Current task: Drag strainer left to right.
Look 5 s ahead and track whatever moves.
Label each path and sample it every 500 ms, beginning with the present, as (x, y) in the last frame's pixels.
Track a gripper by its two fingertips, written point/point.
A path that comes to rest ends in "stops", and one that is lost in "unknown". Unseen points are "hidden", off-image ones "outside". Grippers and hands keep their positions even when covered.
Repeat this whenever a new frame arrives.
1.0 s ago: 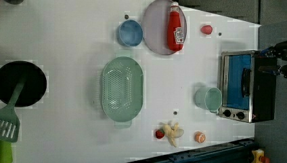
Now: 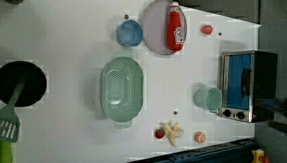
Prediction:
green oval strainer: (122, 89) (122, 89) (122, 89) (122, 89) (122, 89) (122, 89) (131, 92) (148, 91) (164, 90) (177, 90) (187, 91)
black robot gripper: (254, 104)/(267, 123) (189, 98)/(202, 120) (129, 94)/(140, 116) (121, 93)/(127, 115) (119, 90)/(122, 112) (124, 86)/(127, 107) (137, 83)/(138, 104) (153, 83)/(154, 103) (167, 82)/(168, 101) (179, 81)/(180, 100) (188, 82)/(190, 101)

